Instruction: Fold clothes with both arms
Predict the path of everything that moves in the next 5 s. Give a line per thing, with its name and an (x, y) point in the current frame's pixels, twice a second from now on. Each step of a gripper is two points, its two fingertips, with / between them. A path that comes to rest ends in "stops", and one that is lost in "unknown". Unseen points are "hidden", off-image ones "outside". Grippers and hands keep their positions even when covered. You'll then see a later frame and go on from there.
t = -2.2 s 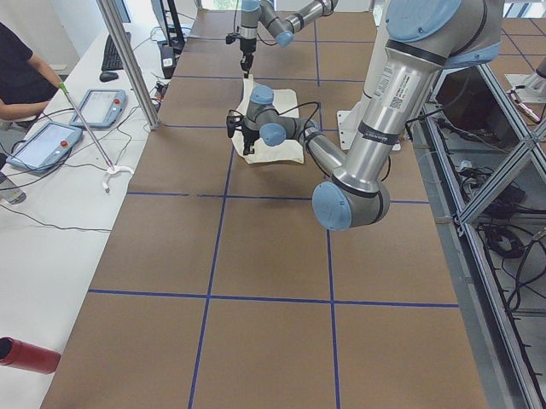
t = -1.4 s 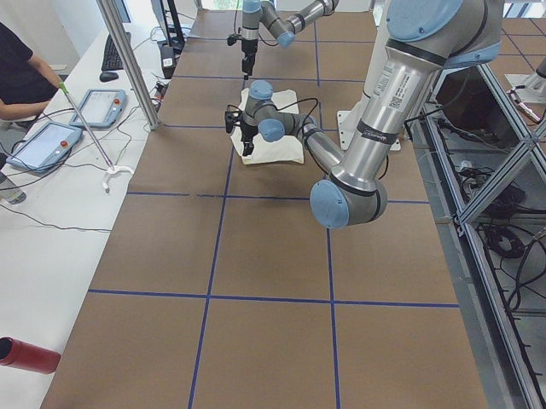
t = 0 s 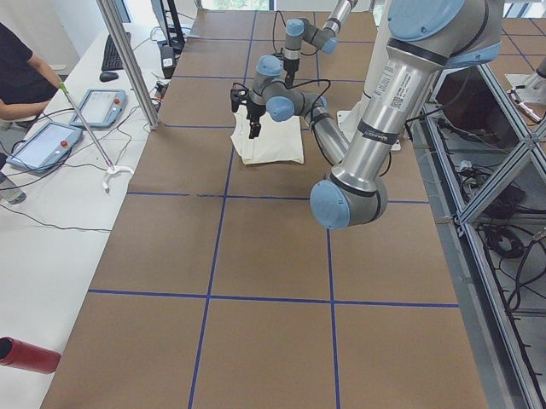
robot's right gripper: (287, 96)/(290, 89) (289, 96)/(291, 91) (290, 95)/(291, 92) (291, 94)/(291, 94) (291, 93)/(291, 93) (298, 92)/(298, 92) (315, 89)/(315, 88) (340, 81)/(340, 81) (342, 81)/(342, 81) (320, 87)/(321, 82) (308, 93)/(311, 86)

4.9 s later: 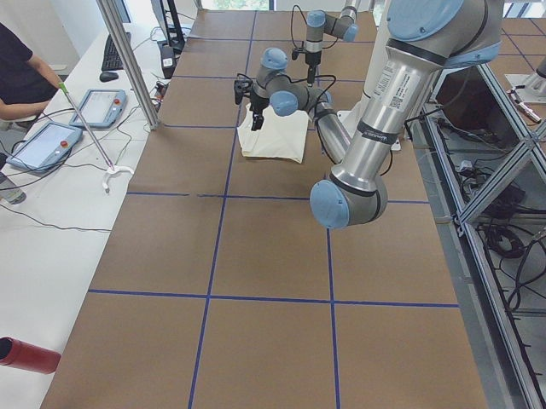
cream cloth garment: (277, 124) (277, 124) (277, 124) (278, 124) (280, 123) (286, 120) (297, 116) (307, 112) stops
robot's left gripper: (253, 130)/(252, 112) (254, 129)/(253, 110) (254, 128)/(253, 110) (254, 128)/(253, 110) (254, 128)/(253, 110) (254, 128)/(253, 110) (254, 129)/(253, 110) (263, 130)/(260, 111) (304, 140)/(296, 124) (315, 149)/(306, 135) (312, 150)/(305, 138)
robot's right gripper: (310, 91)/(312, 84) (306, 96)/(308, 88) (305, 97)/(308, 89) (306, 97)/(308, 92) (307, 95)/(307, 95) (321, 89)/(321, 89) (348, 87)/(348, 87) (340, 86)/(342, 81) (307, 68)/(312, 66) (294, 61)/(300, 60) (291, 62)/(297, 60)

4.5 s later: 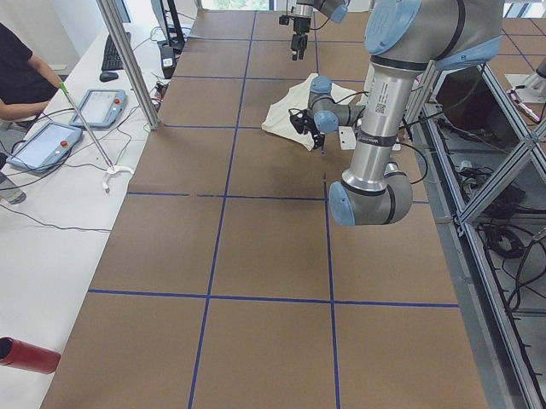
cream cloth garment: (307, 112) (307, 112) (307, 112) (306, 112) (304, 112) (292, 118) (281, 123) (269, 128) (257, 130) stops
robot's left gripper: (315, 149)/(306, 135) (312, 150)/(305, 138) (310, 148)/(306, 143) (308, 146)/(308, 146) (297, 141)/(297, 141) (274, 138)/(274, 138) (243, 143)/(242, 143) (217, 140)/(217, 140) (204, 136)/(203, 136) (197, 144)/(195, 139) (197, 150)/(195, 140)
robot's right gripper: (294, 61)/(300, 60) (291, 62)/(297, 60) (291, 62)/(297, 61) (290, 62)/(296, 61) (290, 63)/(296, 61) (289, 64)/(295, 62) (288, 65)/(294, 63) (287, 64)/(294, 63) (287, 64)/(294, 62) (286, 64)/(292, 62) (285, 69)/(291, 65)

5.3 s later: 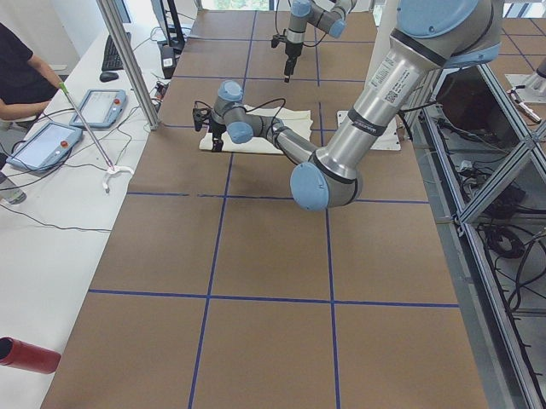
robot's left gripper: (214, 151)/(212, 133) (237, 136)/(235, 117) (243, 133)/(241, 113) (244, 133)/(242, 114) (243, 133)/(241, 114) (244, 133)/(242, 114) (246, 132)/(244, 113) stops
robot's right gripper: (287, 83)/(291, 76) (291, 109)/(292, 97) (297, 119)/(297, 106) (301, 119)/(300, 105) (301, 120)/(301, 106) (302, 119)/(301, 104) (300, 115)/(300, 100) (295, 109)/(296, 94) (292, 99)/(291, 84) (287, 106)/(285, 92) (283, 114)/(281, 101)

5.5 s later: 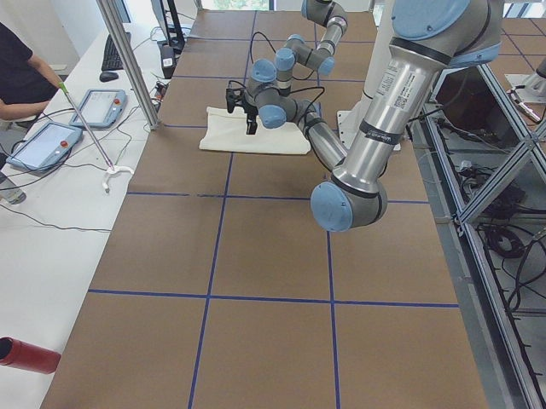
robot's left gripper: (249, 134)/(247, 114) (249, 133)/(247, 114) (248, 132)/(247, 113) (249, 130)/(247, 111) (248, 131)/(247, 112) (248, 132)/(247, 112) (249, 131)/(247, 112) (250, 128)/(248, 109) (263, 128)/(259, 110) (294, 142)/(285, 127) (305, 151)/(295, 138)
robot's right gripper: (282, 117)/(280, 103) (281, 115)/(279, 101) (278, 111)/(276, 97) (274, 106)/(272, 92) (266, 109)/(264, 95) (258, 113)/(256, 99) (254, 110)/(253, 95) (246, 96)/(244, 82) (244, 91)/(242, 79) (259, 83)/(258, 73) (267, 84)/(267, 75)

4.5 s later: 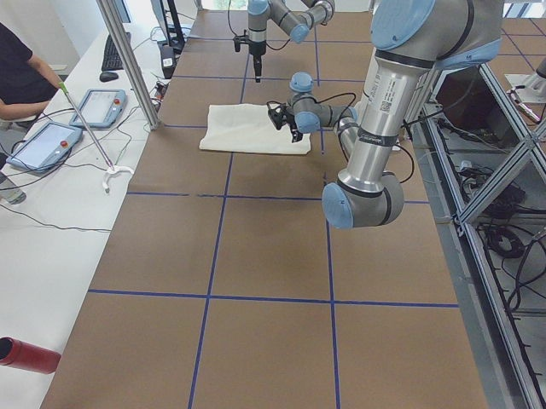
robot's left gripper: (293, 142)/(284, 126) (305, 151)/(295, 138) (309, 154)/(300, 142) (309, 157)/(301, 146) (308, 155)/(302, 147) (308, 155)/(302, 148) (308, 156)/(303, 149) (306, 151)/(305, 151) (308, 143)/(308, 143) (311, 137)/(310, 137) (311, 136)/(311, 136)
robot's right gripper: (258, 83)/(257, 73) (267, 84)/(267, 75) (267, 85)/(267, 75) (267, 85)/(267, 75) (267, 85)/(267, 75) (267, 85)/(267, 75) (267, 85)/(267, 75) (267, 85)/(267, 75) (271, 87)/(272, 78) (289, 104)/(295, 94) (302, 114)/(310, 106)

